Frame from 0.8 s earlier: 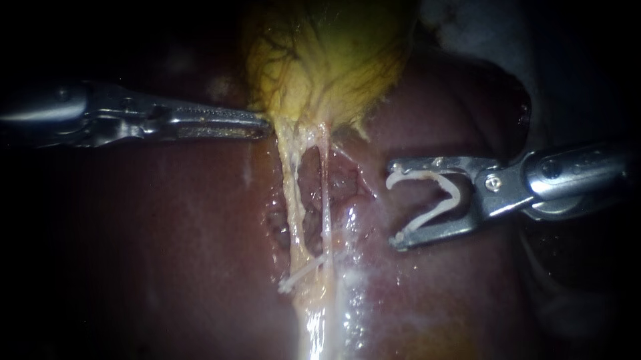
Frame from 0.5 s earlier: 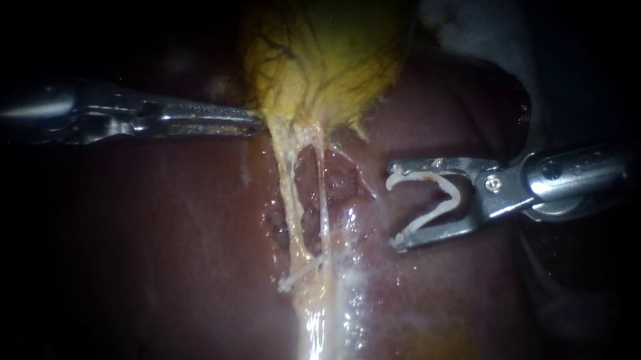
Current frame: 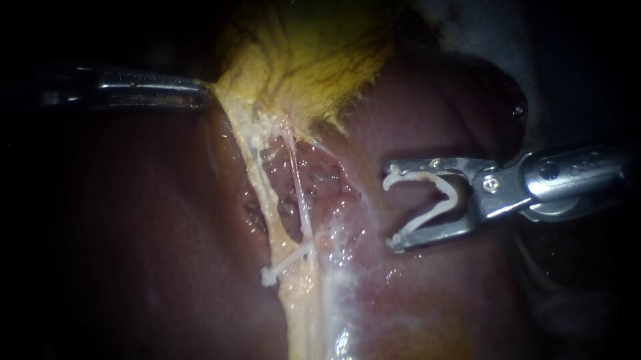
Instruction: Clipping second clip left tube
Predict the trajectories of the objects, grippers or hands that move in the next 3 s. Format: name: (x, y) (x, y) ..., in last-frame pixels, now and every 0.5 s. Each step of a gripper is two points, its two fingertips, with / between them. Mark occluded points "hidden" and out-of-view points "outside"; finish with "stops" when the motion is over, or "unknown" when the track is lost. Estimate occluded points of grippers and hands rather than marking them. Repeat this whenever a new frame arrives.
white surgical clip: (424, 204) (366, 219) (341, 222) (317, 224) (292, 235) (280, 253) (278, 261)
white surgical clip: (286, 263) (286, 263) (287, 263) (287, 264) (286, 266) (286, 275) (286, 280)
right gripper: (386, 167)/(390, 248) (330, 194)/(340, 263) (308, 200)/(316, 262) (287, 206)/(292, 261) (260, 221)/(270, 272) (246, 246)/(262, 294) (244, 263)/(255, 294)

